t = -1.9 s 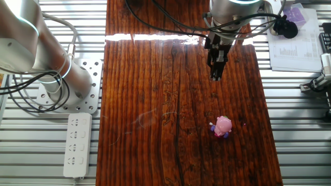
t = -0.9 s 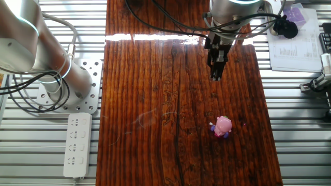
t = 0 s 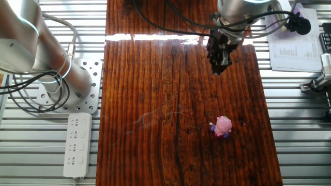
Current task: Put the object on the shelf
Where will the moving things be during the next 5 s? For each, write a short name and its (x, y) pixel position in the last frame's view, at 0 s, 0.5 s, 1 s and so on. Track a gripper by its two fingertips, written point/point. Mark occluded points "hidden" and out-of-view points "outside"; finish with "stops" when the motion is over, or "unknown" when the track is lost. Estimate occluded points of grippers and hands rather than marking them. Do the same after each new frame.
gripper: (209, 57)/(213, 74) (210, 64)/(211, 68) (211, 66)/(211, 66) (210, 66)/(210, 66) (210, 66)/(210, 66) (210, 66)/(210, 66) (210, 66)/(210, 66) (211, 66)/(211, 66) (217, 73)/(217, 73) (224, 83)/(224, 83) (229, 92)/(229, 92)

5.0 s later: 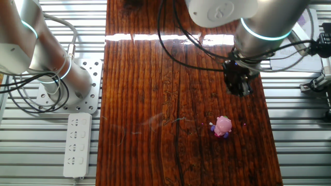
gripper: (230, 93)/(230, 93) (231, 93)/(233, 96) (232, 91)/(234, 96) (232, 91)/(234, 96) (231, 91)/(235, 102) (229, 97)/(242, 116) (226, 111)/(244, 128) (225, 116)/(243, 132) (221, 116)/(239, 133) (219, 116)/(236, 132) (217, 117)/(234, 133)

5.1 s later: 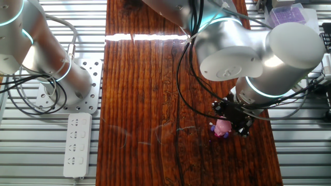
pink toy figurine: (222, 127) (222, 127) (222, 127) (222, 127) (222, 127) (222, 127) (224, 123) (224, 110) (225, 93) (226, 90) (225, 82)
gripper: (218, 117)/(234, 134) (217, 118)/(234, 134) (218, 120)/(231, 133) (217, 121)/(230, 133) (217, 121)/(230, 134) (219, 124)/(228, 133) (221, 120)/(230, 130) (223, 105)/(230, 116) (225, 89)/(229, 101) (226, 86)/(229, 98) (225, 76)/(228, 88)

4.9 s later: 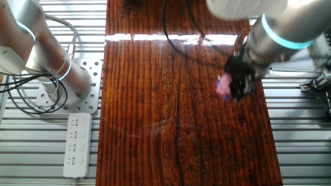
pink toy figurine: (226, 86) (221, 68) (214, 49) (215, 49) (209, 35) (204, 20) (199, 6) (198, 2) hidden hidden hidden
gripper: (226, 80)/(229, 93) (221, 57)/(223, 69) (215, 45)/(217, 57) (215, 45)/(217, 57) (211, 24)/(213, 36) (200, 1)/(200, 12) (200, 1)/(200, 11) outside/(201, 5) outside outside outside

